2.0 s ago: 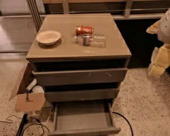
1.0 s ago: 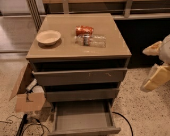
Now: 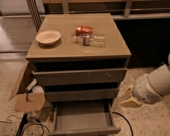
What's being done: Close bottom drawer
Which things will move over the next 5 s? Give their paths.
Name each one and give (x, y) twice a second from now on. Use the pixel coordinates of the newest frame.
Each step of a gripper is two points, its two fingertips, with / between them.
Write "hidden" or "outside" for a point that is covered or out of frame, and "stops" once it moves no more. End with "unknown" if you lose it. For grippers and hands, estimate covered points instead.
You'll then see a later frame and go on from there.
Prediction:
robot gripper with yellow fingers: (118, 100)/(119, 103) (116, 102)/(117, 105) (109, 109)/(109, 110) (106, 110)/(107, 112) (105, 110)/(105, 112) (104, 107)/(104, 109) (102, 103)/(103, 105) (102, 105)/(102, 107) (103, 108)/(103, 110) (104, 111)/(104, 113) (102, 114)/(103, 116)

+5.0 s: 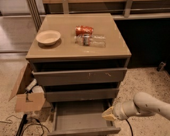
robot gripper with yellow fingers: (102, 114)/(103, 116) (103, 122)/(103, 124) (103, 125)/(103, 127) (101, 125)/(101, 127) (101, 125)/(101, 127) (104, 125)/(105, 127) (108, 125)/(108, 126) (107, 124)/(107, 126) (106, 126)/(106, 127) (106, 129)/(106, 131) (106, 133)/(107, 134)

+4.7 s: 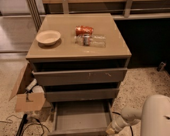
grey wooden drawer: (84, 117) (84, 117) (84, 117) (84, 117) (83, 114) (83, 110) (83, 107) stops
robot gripper with yellow fingers: (106, 130)/(106, 132) (106, 134)/(107, 135) (106, 135)/(107, 135) (106, 134)/(107, 135) (108, 129)/(108, 135) (108, 124)/(107, 134) (105, 121)/(104, 130) (101, 116)/(101, 120) (99, 114)/(99, 117) (100, 112)/(99, 118) (102, 109)/(99, 123)

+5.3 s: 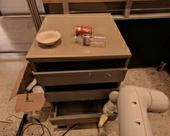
robot gripper with yellow fingers: (103, 108)/(100, 126) (101, 108)/(100, 125) (100, 109)/(101, 127) (99, 110)/(102, 128) (99, 109)/(101, 127) (99, 113)/(103, 132) (100, 119)/(104, 135) (98, 125)/(101, 133) (97, 127)/(99, 131) (96, 126)/(97, 128) (96, 125)/(97, 127)

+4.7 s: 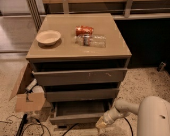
grey wooden drawer: (83, 106) (83, 106) (83, 106) (83, 106) (83, 106) (83, 106) (82, 106) (82, 104) (82, 99) (82, 97) (82, 97)
robot gripper with yellow fingers: (96, 125)/(97, 127) (96, 125)/(97, 127) (95, 126)/(96, 127) (94, 125)/(95, 127) (93, 124)/(94, 126) (92, 123)/(94, 125) (92, 121)/(92, 126) (92, 117)/(90, 126) (93, 110)/(90, 122) (90, 108)/(87, 117) (90, 107)/(86, 116)

